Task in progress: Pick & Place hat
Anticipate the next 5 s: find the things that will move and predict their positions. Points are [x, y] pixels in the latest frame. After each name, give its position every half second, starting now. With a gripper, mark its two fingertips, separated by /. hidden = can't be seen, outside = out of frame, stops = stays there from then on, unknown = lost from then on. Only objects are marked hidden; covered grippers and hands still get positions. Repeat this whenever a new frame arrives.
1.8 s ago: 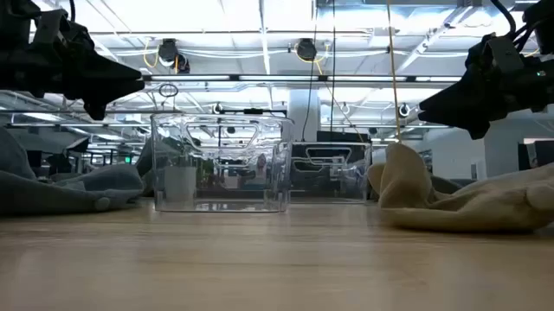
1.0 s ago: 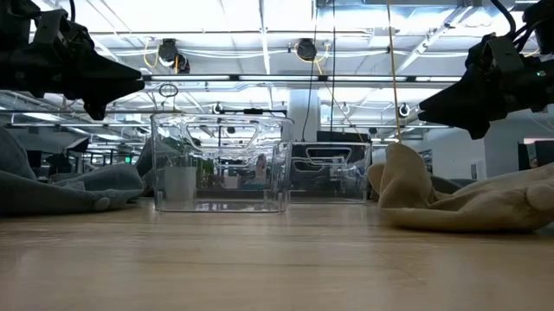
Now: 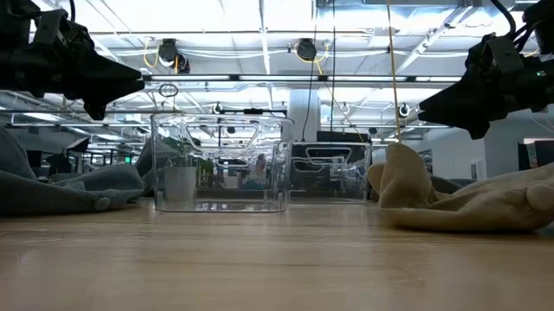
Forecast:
robot's left gripper: [147, 86]/[144, 77] [147, 86]/[144, 77] [147, 86]/[144, 77] [148, 86]/[144, 76] [149, 91]/[143, 71] [150, 92]/[139, 63] [143, 39]/[133, 13] [142, 1]/outside outside outside outside

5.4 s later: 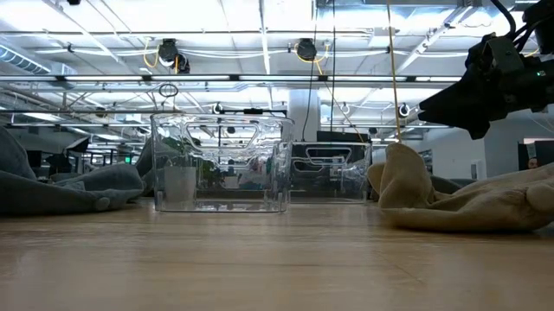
gray baseball cap: [45, 181] [45, 181] [45, 181] [45, 181] [45, 181] [46, 183] [46, 172] [45, 152] [59, 97] [82, 41] [122, 15]
robot's left gripper: [73, 9]/outside [47, 57]/[16, 28] [20, 87]/outside [4, 123]/outside outside [18, 168]/outside [6, 176]/outside outside [9, 62]/[8, 61] outside outside

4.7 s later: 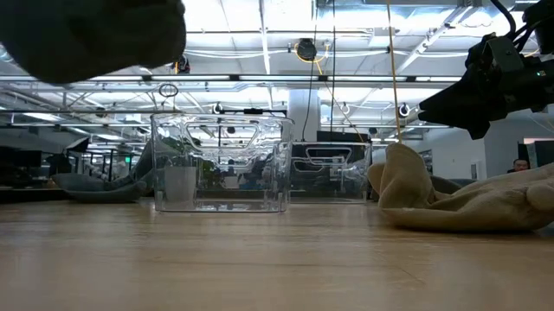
gray baseball cap: [92, 24] [142, 8] hidden hidden [275, 2] [295, 5] [300, 5] [305, 5] [314, 4] [328, 4] [333, 3]
robot's right gripper: [419, 132]/[419, 138] [419, 132]/[419, 138] [419, 132]/[419, 138] [419, 132]/[419, 138] [419, 132]/[419, 138] [419, 132]/[419, 138] [419, 132]/[419, 138] [417, 126]/[417, 133] [414, 98]/[412, 109] [405, 23]/[402, 48] outside

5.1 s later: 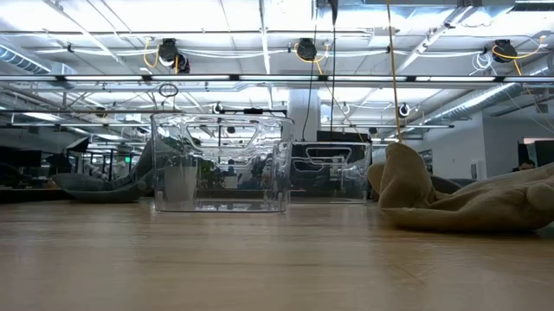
gray baseball cap: [333, 3] [324, 4] [322, 4] [319, 4] [317, 4] [327, 4] [361, 4] [334, 16] [328, 36] [318, 59] [316, 82]
robot's right gripper: outside outside outside outside outside outside outside outside outside [313, 33]/[313, 32] [309, 53]/[309, 52]

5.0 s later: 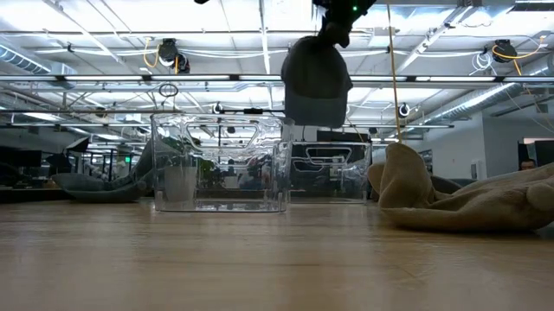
gray baseball cap: [316, 82] [309, 112] [307, 134] [307, 145] [307, 152] [307, 157] stops
robot's right gripper: [309, 53]/[309, 52] [304, 83]/[304, 82] [300, 101]/[300, 100] [304, 122]/[304, 122] [310, 130]/[309, 126] [316, 107]/[319, 97] [337, 86]/[344, 77] [378, 90]/[387, 83] [405, 89]/[417, 86] [411, 89]/[422, 86] [414, 114]/[424, 108]

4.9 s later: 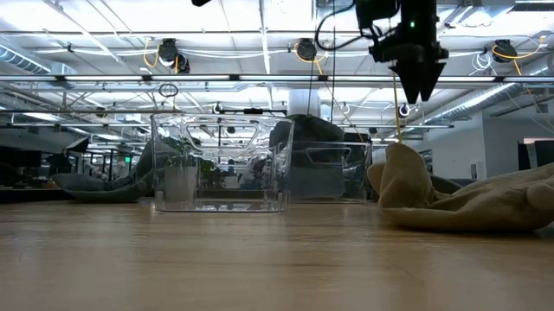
dark charcoal baseball cap: [422, 187] [422, 187] [422, 187] [422, 187] [422, 187] [422, 175] [406, 118] [379, 79] [347, 41] [317, 3] hidden
robot's right gripper: [414, 106]/[425, 101] [422, 152]/[431, 146] [430, 180]/[440, 171] [434, 190]/[441, 178] [437, 185]/[438, 183] [440, 166]/[440, 166] [424, 114]/[424, 114] [401, 70]/[401, 70] [372, 39]/[372, 39] outside outside

